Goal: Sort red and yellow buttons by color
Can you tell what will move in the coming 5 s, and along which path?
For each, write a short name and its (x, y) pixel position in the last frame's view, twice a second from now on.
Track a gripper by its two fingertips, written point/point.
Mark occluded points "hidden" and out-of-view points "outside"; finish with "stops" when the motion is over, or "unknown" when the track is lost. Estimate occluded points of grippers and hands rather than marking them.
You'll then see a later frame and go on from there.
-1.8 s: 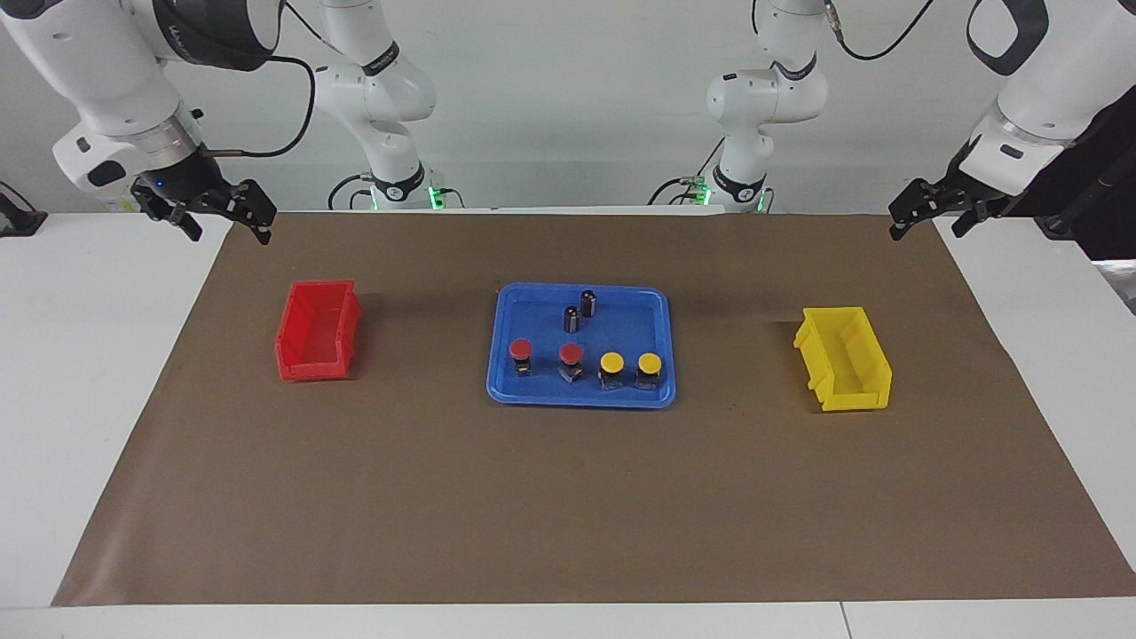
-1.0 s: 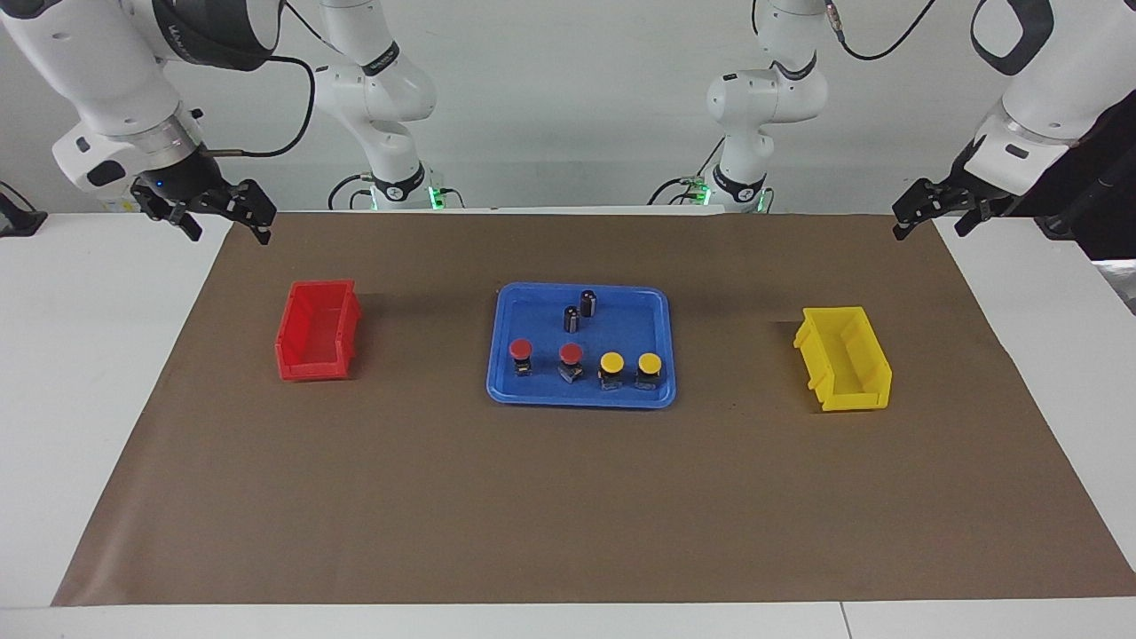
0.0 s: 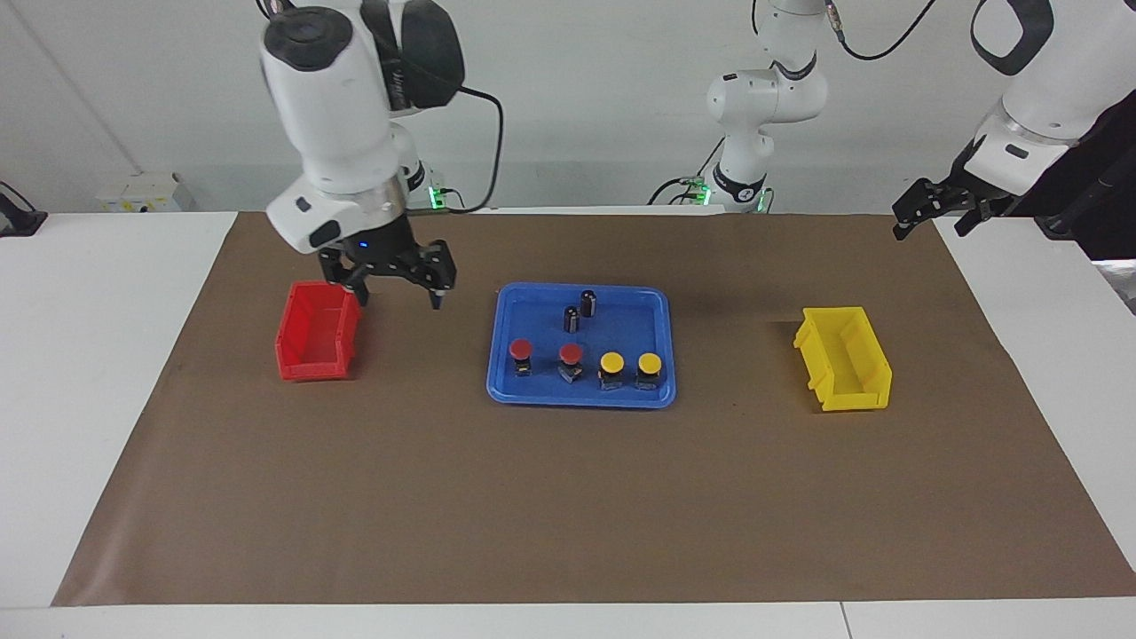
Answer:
red push button: (522, 359) (522, 359) (522, 359) (522, 359) (522, 359) (504, 352) (427, 329) (298, 305) (310, 311) (320, 313) (324, 314)
yellow push button: (648, 371) (648, 371) (648, 371) (648, 371) (648, 371) (648, 371) (648, 371) (648, 371) (648, 371) (648, 371) (683, 337)
robot's left gripper: (902, 235)/(959, 231) (902, 235)/(959, 231) (902, 235)/(959, 231) (902, 235)/(959, 231) (902, 235)/(959, 231) (878, 239)/(935, 236) (712, 280)/(765, 272) (651, 340)/(686, 334) (628, 358)/(660, 353) (633, 370)/(662, 364) (648, 353)/(669, 349)
robot's right gripper: (367, 302)/(434, 305) (480, 358)/(535, 360) (492, 357)/(542, 358) (498, 354)/(543, 354) (503, 354)/(538, 354) (508, 355)/(530, 355) (402, 321)/(427, 321) (280, 299)/(304, 298) (294, 307)/(316, 307) (307, 314)/(329, 313) (312, 313)/(333, 312)

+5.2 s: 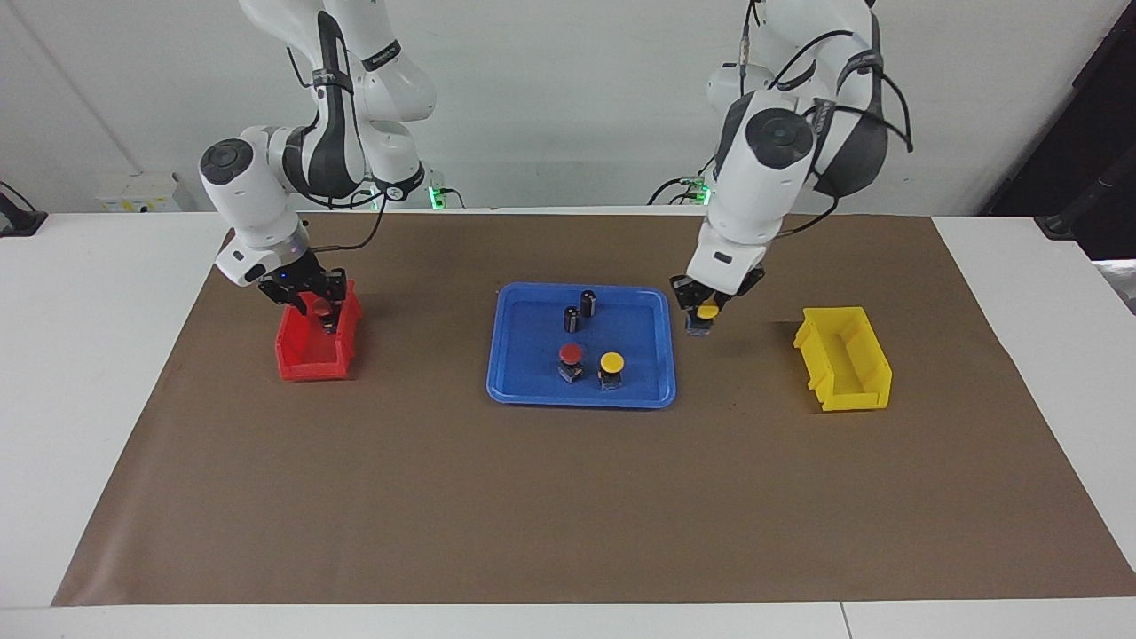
red push button: (570, 362) (570, 362) (570, 362) (570, 362) (570, 362) (570, 362) (570, 362) (549, 363) (380, 332) (320, 332) (303, 341)
yellow push button: (703, 318) (854, 308) (856, 329) (841, 332) stops
robot's left gripper: (687, 318)/(709, 313) (847, 302)/(868, 296) (849, 325)/(868, 319) (833, 331)/(852, 325) (828, 339)/(848, 332) (827, 339)/(852, 332) (855, 301)/(901, 291) (867, 213)/(926, 209) (719, 306)/(771, 303) (591, 334)/(641, 329) (590, 361)/(632, 354)
robot's right gripper: (306, 313)/(337, 311) (280, 295)/(316, 291) (387, 293)/(444, 289) (533, 340)/(586, 344) (548, 360)/(598, 364) (545, 360)/(586, 364) (547, 358)/(583, 362) (535, 361)/(558, 362) (346, 318)/(373, 318) (285, 336)/(310, 336) (272, 338)/(296, 336)

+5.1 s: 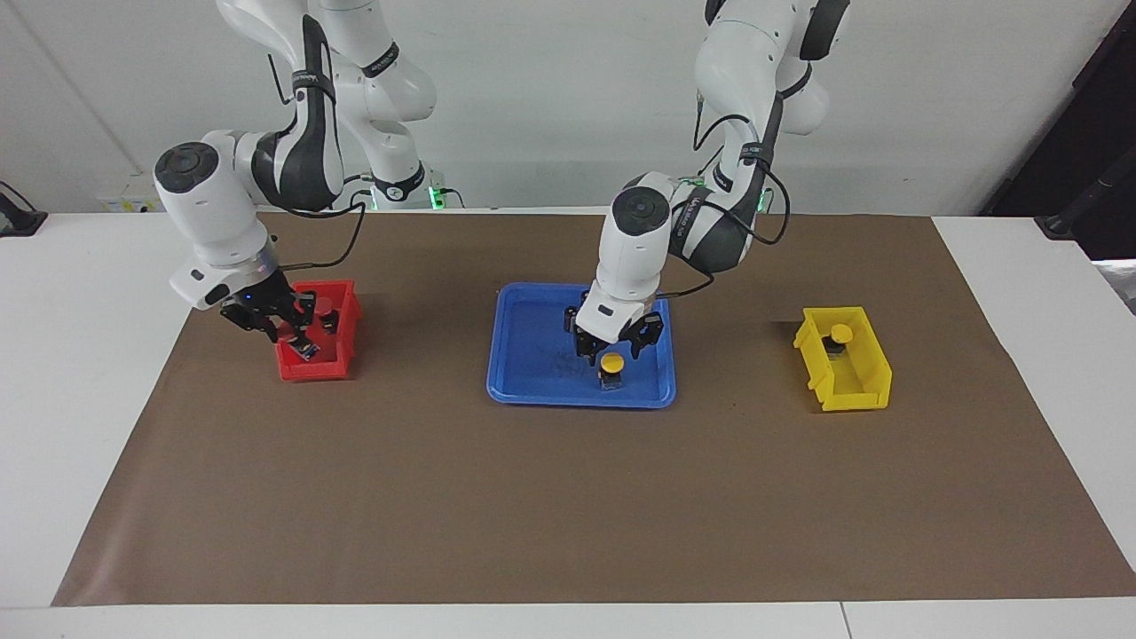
yellow push button: (611, 371) (611, 371) (611, 371) (646, 358) (778, 312) (879, 352) (866, 358) (861, 368) (852, 375) stops
robot's left gripper: (591, 363)/(631, 357) (594, 367)/(626, 361) (595, 372)/(627, 366) (604, 369)/(625, 365) (762, 308)/(785, 302) (879, 348)/(900, 344) (863, 354)/(885, 352) (858, 366)/(879, 364) (846, 377)/(866, 375) (842, 377)/(869, 375) (836, 377)/(875, 373)
robot's right gripper: (277, 339)/(301, 337) (292, 337)/(315, 334) (299, 339)/(321, 337) (280, 333)/(316, 328) (247, 284)/(307, 279) (228, 231)/(292, 228) (216, 218)/(281, 216) stops

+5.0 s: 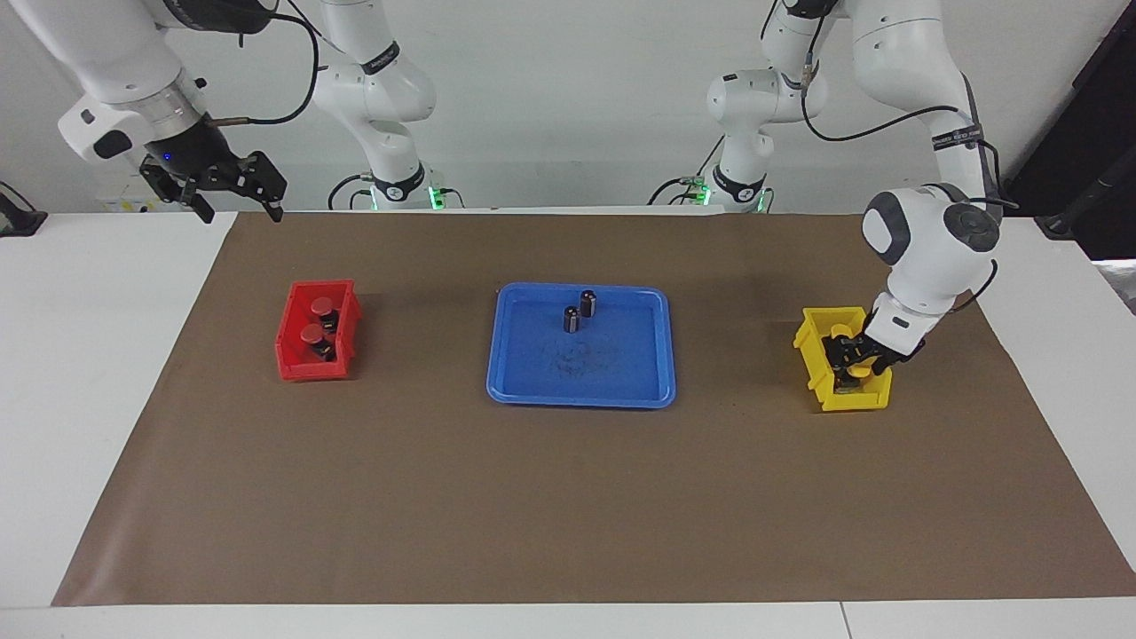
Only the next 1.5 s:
robot's left gripper: (836, 377)/(875, 373) (838, 377)/(873, 374) (853, 353)/(898, 350) (886, 264)/(944, 263)

